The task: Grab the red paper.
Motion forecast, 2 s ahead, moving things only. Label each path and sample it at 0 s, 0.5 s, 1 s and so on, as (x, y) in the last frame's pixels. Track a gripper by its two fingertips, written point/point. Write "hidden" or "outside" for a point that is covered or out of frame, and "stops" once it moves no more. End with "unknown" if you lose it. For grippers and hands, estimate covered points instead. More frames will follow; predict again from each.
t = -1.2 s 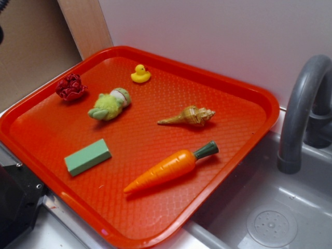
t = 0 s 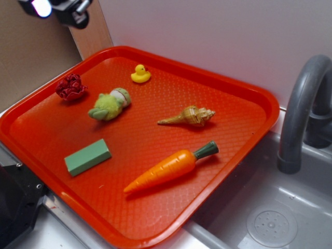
robot's right gripper: (45, 15)/(75, 23) (59, 23)/(88, 33) (59, 53)/(84, 65) (62, 73)/(85, 86) (63, 82)/(84, 96)

